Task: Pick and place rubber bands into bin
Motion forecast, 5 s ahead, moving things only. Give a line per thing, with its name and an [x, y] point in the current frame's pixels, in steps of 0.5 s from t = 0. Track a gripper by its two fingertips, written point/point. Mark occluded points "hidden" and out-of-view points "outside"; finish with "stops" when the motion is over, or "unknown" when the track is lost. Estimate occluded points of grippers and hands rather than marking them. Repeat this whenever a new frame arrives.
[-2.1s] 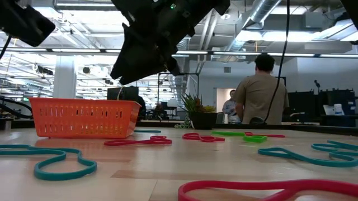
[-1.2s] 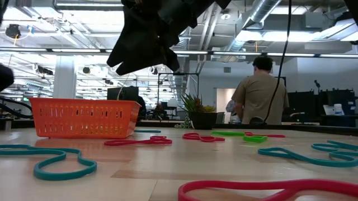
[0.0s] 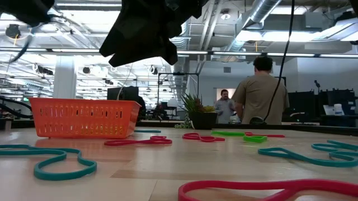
teal rubber band: [29, 42] [78, 79] hidden hidden hidden hidden hidden hidden hidden hidden hidden
robot's left gripper: [50, 20]/[50, 20] [90, 70]/[90, 70] [89, 81]/[88, 81] [91, 79]/[87, 80] [89, 28]/[85, 25] [71, 36]/[69, 33] [74, 48]/[72, 44] stops
robot's right gripper: [104, 57]/[112, 66] [105, 58]/[113, 67] [106, 59]/[113, 68] [106, 59]/[113, 68] [169, 26]/[173, 35] [217, 52]/[219, 53] [233, 105]/[236, 104] [226, 116]/[229, 116] [222, 118]/[225, 119] [217, 138]/[221, 137] [217, 134]/[220, 133]

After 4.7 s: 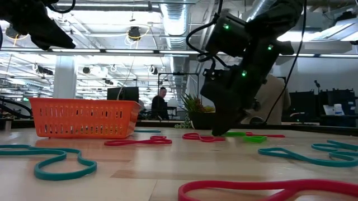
green rubber band: [229, 133] [229, 133] [215, 123] [200, 113] [174, 113] [138, 120] [103, 127] [96, 128] stops
robot's right gripper: [218, 143]/[222, 142] [217, 118]/[220, 117] [225, 143]/[227, 142] [214, 131]/[214, 131] [132, 33]/[132, 33] [104, 74]/[104, 74] [102, 94]/[106, 96] [159, 84]/[162, 86] [254, 116]/[253, 114] [277, 132]/[275, 129] [250, 84]/[250, 86]

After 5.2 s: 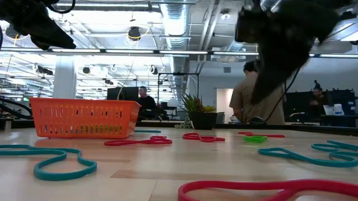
green rubber band: [255, 138] [253, 139] [250, 138] [250, 136] [209, 109] [114, 40] [95, 93] [80, 108] [69, 113] stops
robot's left gripper: [76, 47]/[73, 43] [76, 47]/[73, 43] [76, 47]/[73, 43] [76, 47]/[73, 43] [76, 47]/[73, 43] [76, 47]/[74, 43] [77, 47]/[75, 43] [77, 47]/[75, 43] [86, 51]/[86, 48] [107, 75]/[107, 75] [123, 112]/[122, 113]
robot's right gripper: [251, 105]/[250, 106] [251, 148]/[250, 147] [246, 121]/[245, 121] [248, 150]/[248, 148] [194, 109]/[194, 109] [111, 15]/[111, 15] [91, 86]/[92, 86] [95, 92]/[100, 93] [107, 53]/[111, 57] outside outside

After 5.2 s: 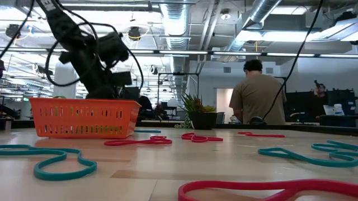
teal rubber band: [141, 131] [142, 131] [123, 100] [99, 61] [85, 57] [85, 98] [85, 111] hidden hidden hidden hidden
robot's left gripper: [123, 125]/[122, 127] [130, 131]/[129, 132] [126, 131]/[126, 131] [120, 57]/[120, 57] [90, 42]/[90, 42] [89, 85]/[89, 85] [92, 100]/[92, 100] [98, 97]/[90, 95] [72, 49]/[43, 33] [54, 105]/[16, 105] [65, 143]/[37, 149]

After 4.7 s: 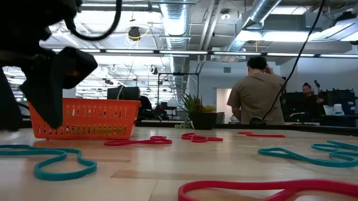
teal rubber band: [48, 161] [51, 161] [51, 162] [50, 161] [55, 135] [61, 109] [69, 96] hidden hidden hidden hidden
robot's left gripper: [56, 124]/[19, 128] [69, 143]/[43, 149] [44, 150]/[10, 155] [31, 144]/[31, 144] [89, 31]/[89, 31] [74, 78]/[74, 78] [78, 76]/[77, 76] [74, 82]/[67, 82] [66, 81]/[60, 80] [61, 78]/[54, 77] [61, 77]/[53, 77]
robot's right gripper: outside outside outside outside outside outside outside outside [232, 24]/[234, 30] [310, 125]/[308, 122] [332, 151]/[327, 146]

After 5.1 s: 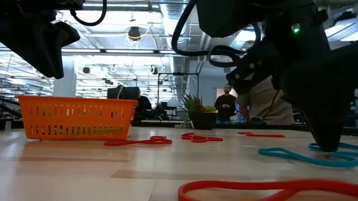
teal rubber band: [336, 147] [319, 139] [276, 118] [179, 98] [101, 82] hidden hidden hidden hidden hidden hidden
robot's left gripper: [61, 77]/[54, 77] [61, 77]/[54, 77] [64, 59]/[57, 56] outside [43, 6]/outside [43, 9]/[35, 2] stops
robot's right gripper: [329, 155]/[325, 150] [320, 165]/[318, 162] [255, 103]/[255, 103] [116, 43]/[116, 43] [96, 72]/[96, 72] [94, 93]/[100, 95] [162, 86]/[166, 90] [297, 133]/[293, 131] [299, 161]/[297, 158] [287, 144]/[286, 143] [306, 180]/[305, 176]

